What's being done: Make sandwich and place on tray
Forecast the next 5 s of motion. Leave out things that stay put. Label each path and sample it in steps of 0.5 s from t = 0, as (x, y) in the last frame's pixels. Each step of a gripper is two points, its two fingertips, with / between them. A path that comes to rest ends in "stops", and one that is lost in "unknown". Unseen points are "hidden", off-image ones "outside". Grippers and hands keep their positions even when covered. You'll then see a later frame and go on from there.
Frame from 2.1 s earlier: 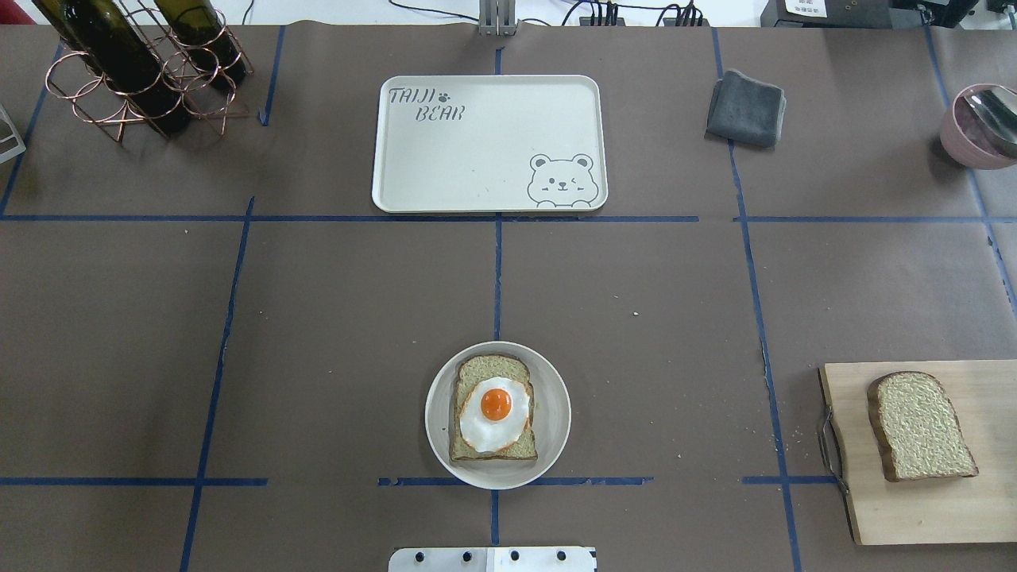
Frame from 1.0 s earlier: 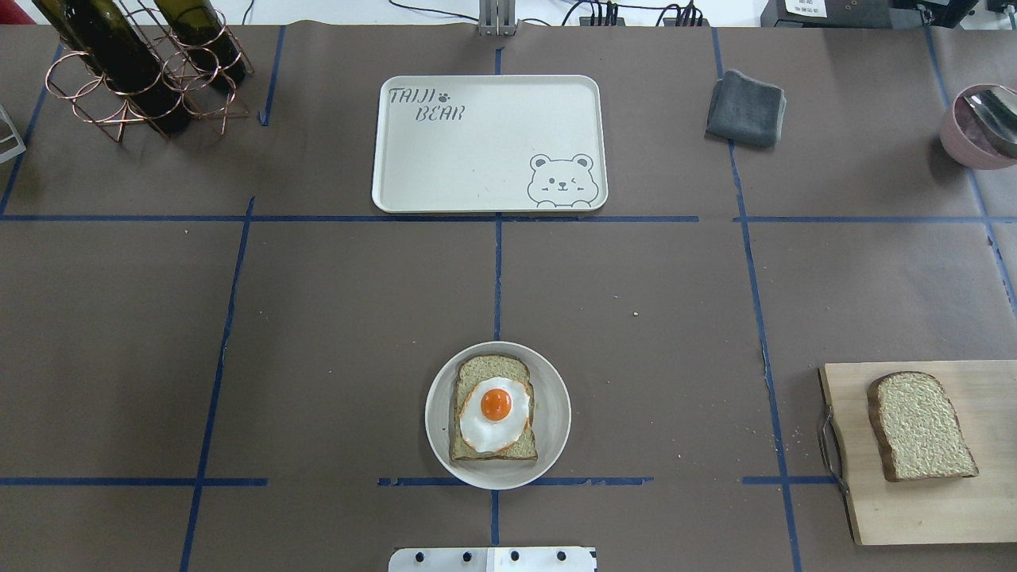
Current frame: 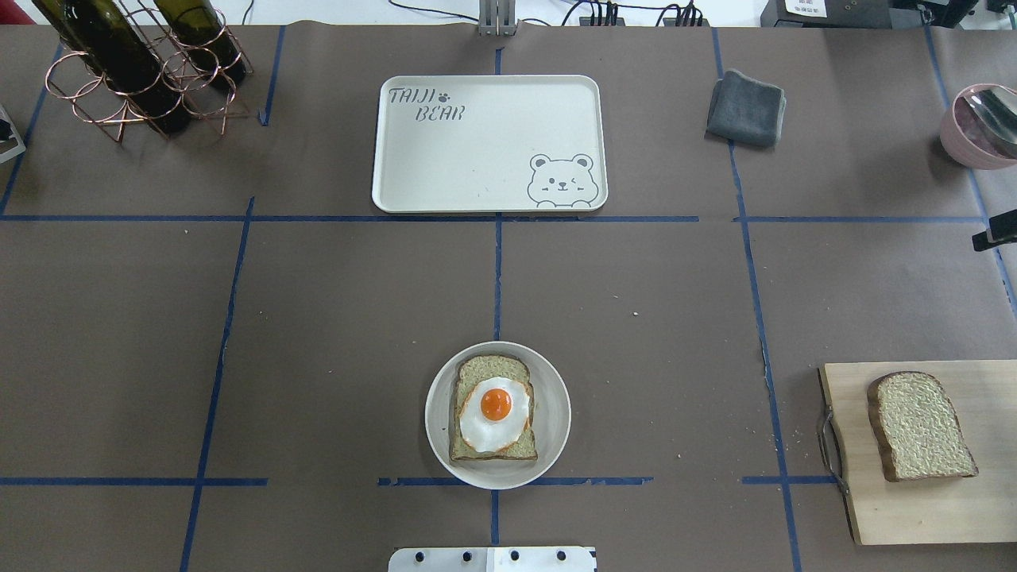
plain bread slice: (918, 427) (918, 427) (918, 427) (918, 427) (918, 427) (918, 427) (918, 427) (925, 427) (914, 421) (872, 388) (798, 334)
robot's left gripper: outside/(2, 132) outside/(61, 145) (13, 151)/(79, 144) (24, 150)/(90, 142) (25, 150)/(91, 142) (25, 149)/(90, 141) (25, 149)/(90, 141) (25, 147)/(91, 139) (25, 146)/(91, 138) (25, 146)/(91, 138) (59, 166)/(123, 160)
robot's right gripper: (971, 243)/outside (932, 334)/(990, 339) (927, 368)/(985, 369) (917, 389)/(972, 387) (924, 411)/(975, 409) (930, 426)/(974, 423) (926, 431)/(966, 428) (937, 432)/(947, 431) (930, 426)/(934, 426) (918, 408)/(922, 407) (825, 342)/(828, 342)

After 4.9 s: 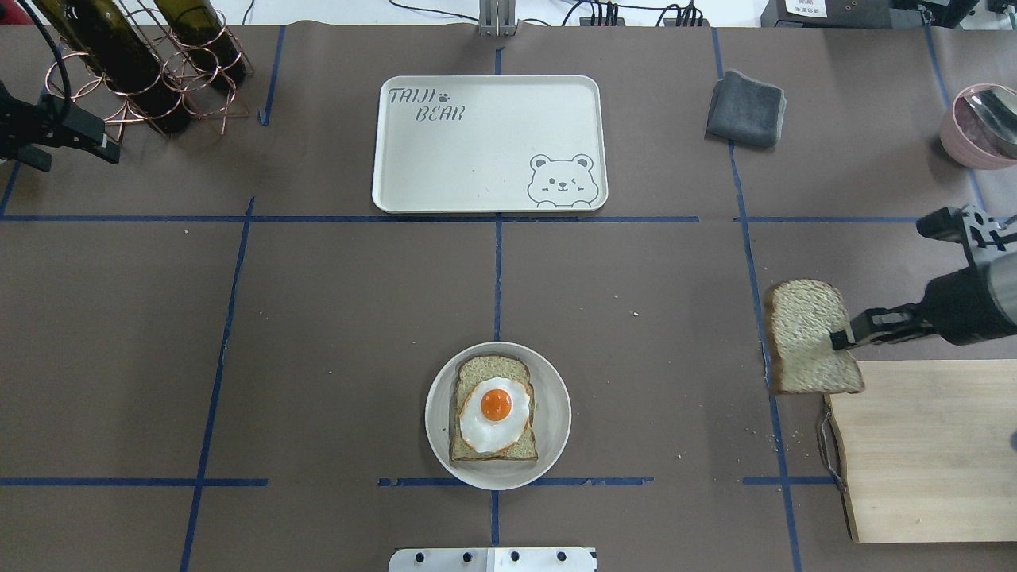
plain bread slice: (810, 338) (708, 302) (567, 333) (500, 385) (494, 391) (499, 391) stops
robot's left gripper: (49, 161)/(113, 154) (135, 209)/(195, 201) (174, 230)/(233, 219) (181, 234)/(239, 223) (185, 233)/(243, 222) (206, 241)/(264, 231) (286, 285)/(345, 272) (367, 367)/(421, 354) (405, 401)/(437, 394) (416, 422)/(443, 416) (429, 432)/(449, 429)
robot's right gripper: (842, 352)/(846, 352) (682, 304)/(686, 305) (565, 359)/(570, 359) (524, 386)/(528, 386) (516, 391)/(521, 391) (518, 390)/(539, 389) (533, 338)/(598, 339) (600, 277)/(667, 275) (647, 255)/(716, 248) stops

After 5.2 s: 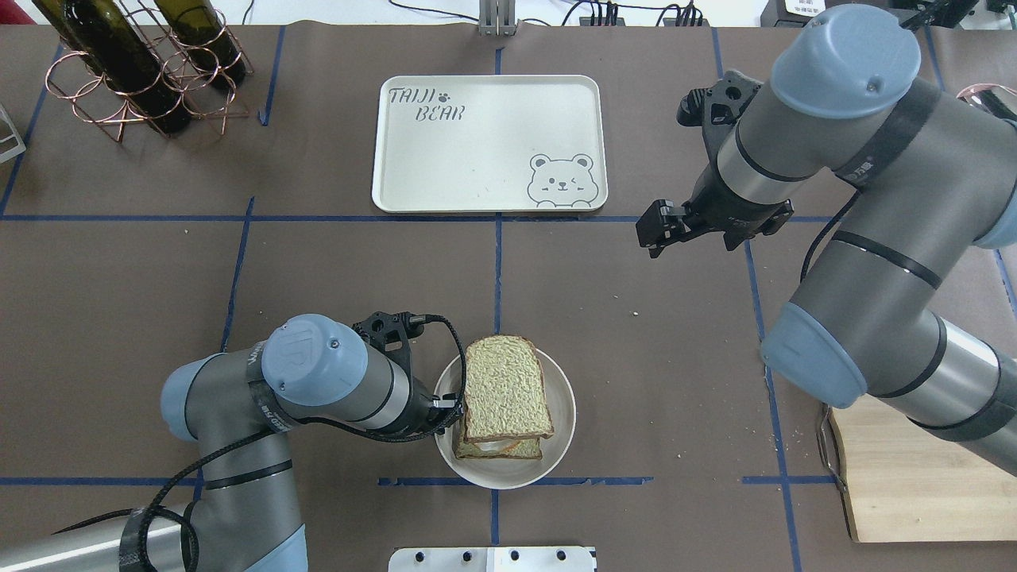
plain bread slice: (505, 389) (509, 379) (516, 344) (510, 290) (494, 212) (474, 124) (473, 104) stops
round white plate: (504, 415) (507, 405) (515, 372) (515, 316) (503, 237) (486, 148) (482, 123) stops
bread slice with fried egg: (499, 408) (503, 399) (511, 368) (511, 315) (498, 237) (482, 148) (479, 125) stops
robot's left gripper: (437, 429)/(440, 428) (438, 417)/(441, 417) (450, 399)/(452, 398) (449, 339)/(452, 337) (448, 244)/(450, 243) (449, 190)/(450, 188) (459, 171)/(460, 169) (450, 179)/(458, 166) (385, 216)/(420, 170) (269, 231)/(321, 200) (122, 184)/(189, 179)
robot's right gripper: (652, 252)/(721, 246) (665, 249)/(734, 243) (716, 258)/(785, 248) (796, 259)/(864, 244) (919, 239)/(983, 218) (989, 226)/outside (992, 222)/outside (990, 218)/outside (993, 215)/outside outside outside

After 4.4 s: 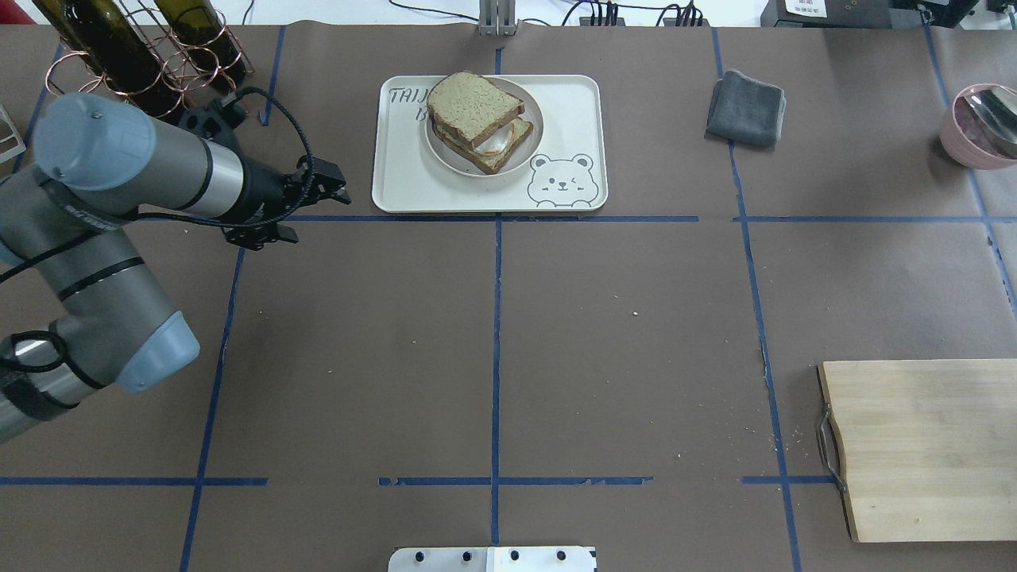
robot's left gripper: (296, 233)/(345, 199) (157, 193)/(222, 182) outside/(60, 172) outside outside outside stops

